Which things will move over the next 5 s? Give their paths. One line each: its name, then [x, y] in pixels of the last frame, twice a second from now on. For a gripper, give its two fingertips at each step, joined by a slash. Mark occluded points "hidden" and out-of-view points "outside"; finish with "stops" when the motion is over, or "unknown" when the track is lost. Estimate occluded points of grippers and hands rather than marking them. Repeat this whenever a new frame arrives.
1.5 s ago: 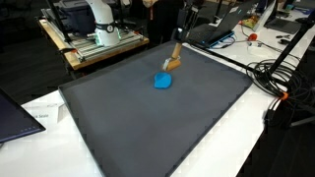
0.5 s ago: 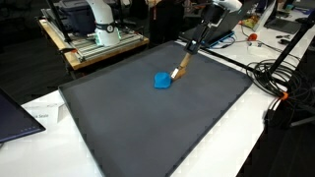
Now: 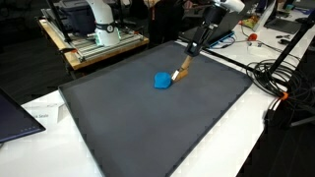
wooden roller: [183, 69] [179, 70] [174, 71] [170, 72] [165, 73] [160, 74] [156, 74] [156, 73] [156, 71] [156, 73] [162, 69]
gripper: [192, 52]/[195, 51] [189, 55]/[194, 53] [178, 56]/[186, 52] [164, 57]/[173, 53] [153, 61]/[163, 57] [148, 64]/[158, 59] [143, 60]/[152, 55] [142, 56]/[150, 50] [142, 57]/[149, 50] [143, 59]/[148, 53] [152, 54]/[155, 48]

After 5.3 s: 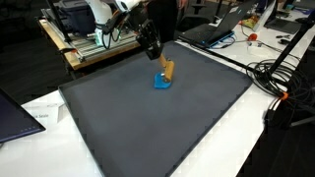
wooden roller: [166, 67] [167, 69] [167, 70] [168, 70] [169, 69] [169, 66] [168, 62] [168, 60] [173, 60] [178, 61] [178, 61]
gripper: [155, 54]/[157, 48] [155, 53]/[157, 48] [154, 57]/[157, 52] [159, 55]/[161, 50] [161, 54]/[162, 50] [165, 45]/[167, 42] [162, 42]/[166, 39] [165, 36]/[170, 35] [174, 36]/[179, 36] [183, 37]/[189, 38] [185, 41]/[192, 41]

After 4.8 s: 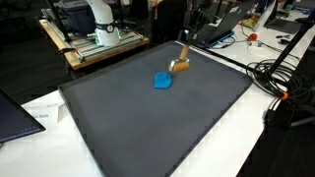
wooden roller: [181, 61] [173, 62] [166, 62] [159, 63] [159, 66] [160, 68] [161, 70] [160, 71] stops
gripper: [186, 40]/[192, 40] [181, 42]/[188, 41] [164, 42]/[172, 41] [158, 45]/[164, 42] [157, 47]/[161, 44] [161, 50]/[163, 46] [162, 52]/[162, 48] [160, 54]/[160, 50] [160, 55]/[160, 51] stops

